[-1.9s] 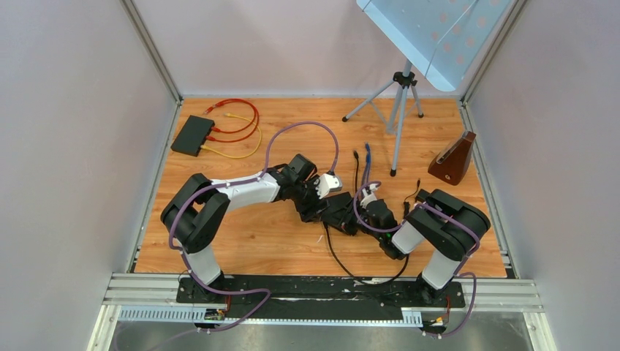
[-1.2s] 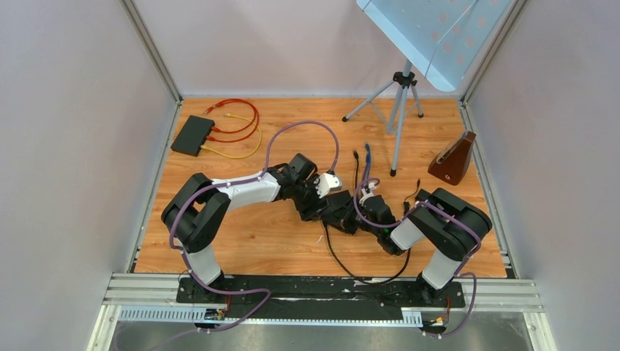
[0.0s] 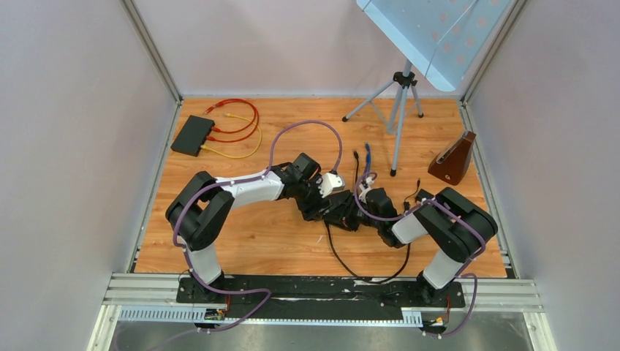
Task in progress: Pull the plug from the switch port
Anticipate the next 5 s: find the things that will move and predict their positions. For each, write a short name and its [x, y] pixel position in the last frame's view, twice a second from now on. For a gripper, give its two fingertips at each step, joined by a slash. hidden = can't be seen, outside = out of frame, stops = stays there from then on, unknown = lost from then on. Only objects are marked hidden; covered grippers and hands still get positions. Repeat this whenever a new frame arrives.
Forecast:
robot's left gripper: [314, 204]/[320, 220] [315, 204]/[321, 220] [316, 203]/[323, 219] [316, 202]/[323, 218] [315, 201]/[322, 217] [313, 204]/[320, 220] [307, 199]/[315, 215] [299, 202]/[309, 223] [283, 181]/[301, 200] [254, 169]/[280, 182] [253, 170]/[279, 181]
robot's right gripper: [323, 216]/[326, 219] [325, 216]/[329, 222] [328, 214]/[331, 220] [327, 214]/[328, 215] [326, 216]/[327, 216] [327, 220]/[327, 220] [330, 231]/[331, 232] [337, 216]/[347, 221] [335, 242]/[345, 242] [335, 251]/[340, 250] [335, 236]/[336, 236]

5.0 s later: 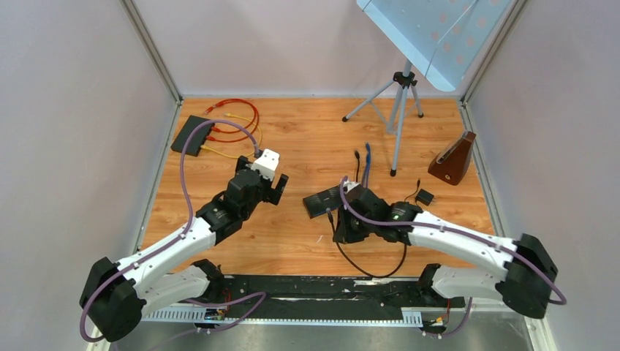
small black network switch: [326, 201] [326, 201] [326, 201] [326, 201] [326, 201] [326, 201] [326, 201] [340, 208] [348, 210] stops
black ethernet cable: [368, 227] [376, 207] [382, 211] [381, 206] [381, 207] [381, 208] stops
robot's left gripper: [253, 170]/[279, 181] [253, 171]/[280, 183] [256, 171]/[281, 183] [259, 174]/[284, 186] [272, 183]/[296, 194] [288, 199]/[308, 205] [300, 209]/[315, 212] [319, 209]/[330, 212] [326, 211]/[338, 215] [300, 183]/[322, 190] [223, 168]/[247, 158]
robot's right gripper: [335, 240]/[336, 239] [359, 184]/[360, 184] [373, 170]/[374, 171] [365, 162]/[366, 163] [360, 162]/[368, 165] [337, 180]/[347, 181] [335, 188]/[344, 188] [352, 203]/[361, 204] [357, 203]/[371, 205] [350, 194]/[367, 197] [342, 200]/[358, 203]

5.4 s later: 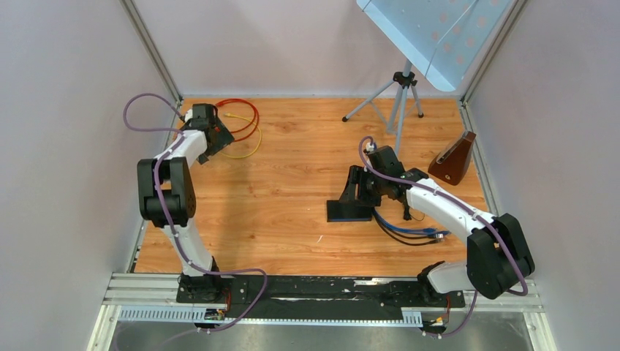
large black network switch: [193, 135] [193, 135] [193, 135] [193, 135] [206, 145] [211, 150] [211, 150] [211, 150] [211, 150] [215, 156] [225, 164]
yellow ethernet cable: [236, 139] [237, 142] [237, 146] [237, 151] [249, 173] [253, 180] [254, 180] [254, 180] [254, 180] [250, 189] [257, 201]
red ethernet cable: [235, 115] [235, 115] [235, 115] [235, 115] [253, 131] [259, 139] [260, 141] [260, 141] [260, 142] [262, 170] [272, 195]
red ethernet cable: [233, 121] [233, 121] [233, 121] [234, 121] [250, 138] [256, 146] [257, 147] [257, 147] [257, 148] [259, 173] [268, 198]
robot's left gripper: [208, 158]/[228, 143] [211, 161]/[228, 148] [215, 162]/[225, 154] [227, 171]/[230, 169] [238, 193]/[239, 192] [238, 212]/[250, 207] [221, 200]/[244, 187] [218, 202]/[239, 186] [220, 203]/[240, 187] [222, 206]/[243, 191] [232, 209]/[251, 195]
robot's right gripper: [341, 201]/[356, 203] [339, 202]/[354, 205] [339, 204]/[353, 207] [338, 208]/[352, 211] [337, 208]/[351, 211] [323, 202]/[337, 203] [288, 164]/[301, 163] [260, 148]/[273, 142] [247, 165]/[260, 156] [252, 186]/[261, 179] [263, 213]/[270, 209]

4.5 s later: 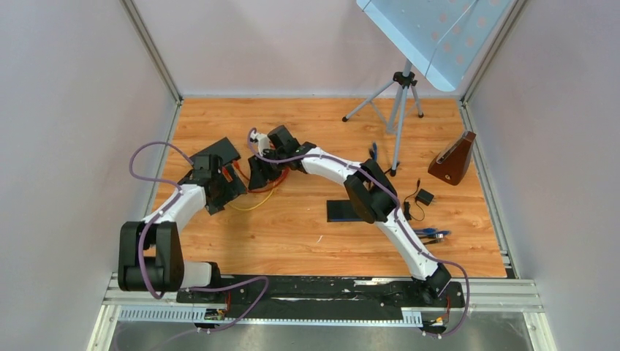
large black network switch: [215, 156] [227, 165] [250, 181] [256, 189] [260, 194] [260, 194] [265, 200] stops
yellow ethernet cable: [250, 190] [258, 202] [275, 226] [278, 236] [280, 241] [280, 241] [281, 245] [285, 249] stops
red ethernet cable: [263, 172] [274, 197] [294, 223] [298, 229] [301, 234] [301, 234] [307, 237] stops
red ethernet cable: [260, 175] [270, 200] [288, 226] [293, 234] [295, 239] [295, 239] [300, 241] stops
robot's left gripper: [223, 207]/[244, 192] [234, 210]/[253, 196] [246, 225]/[266, 212] [234, 209]/[257, 197] [224, 198]/[248, 187] [234, 195]/[251, 185] [243, 204]/[258, 197] [237, 215]/[255, 206] [239, 213]/[257, 205] stops
robot's right gripper: [252, 188]/[261, 182] [264, 215]/[271, 211] [281, 257]/[289, 253] [285, 238]/[298, 233] [284, 192]/[294, 194] [277, 196]/[286, 198] [283, 203]/[292, 205] [295, 197]/[307, 198] [284, 228]/[293, 230] [281, 216]/[288, 220] [280, 217]/[286, 220]

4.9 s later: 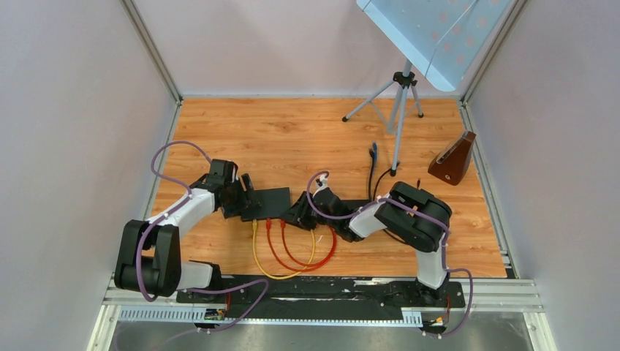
robot's left gripper: [242, 213]/[260, 204] [243, 212]/[259, 204] [243, 212]/[259, 204] [242, 209]/[258, 201] [242, 208]/[258, 200] [242, 208]/[258, 200] [241, 208]/[257, 200] [241, 207]/[257, 199] [239, 210]/[258, 200] [231, 206]/[253, 195] [229, 208]/[252, 197]
robot's right gripper: [281, 217]/[287, 220] [282, 217]/[286, 220] [283, 217]/[286, 219] [282, 215]/[285, 217] [281, 214]/[284, 216] [281, 215]/[283, 216] [280, 215]/[282, 216] [278, 218]/[283, 219] [284, 236]/[290, 233] [287, 263]/[292, 259] [289, 261]/[290, 259]

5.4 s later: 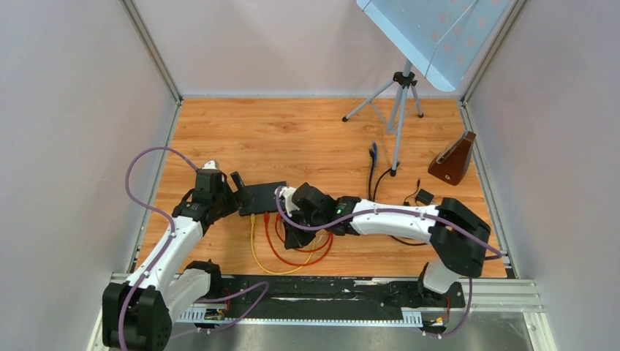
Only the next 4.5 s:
red ethernet cable: [302, 227] [301, 209] [317, 178] [320, 173] stops
robot's right gripper: [287, 246]/[288, 246] [285, 225]/[286, 224] [296, 185]/[297, 185] [298, 164]/[299, 163] [297, 177]/[309, 176] [288, 204]/[298, 207] [272, 218]/[280, 223] [266, 210]/[274, 215] stops

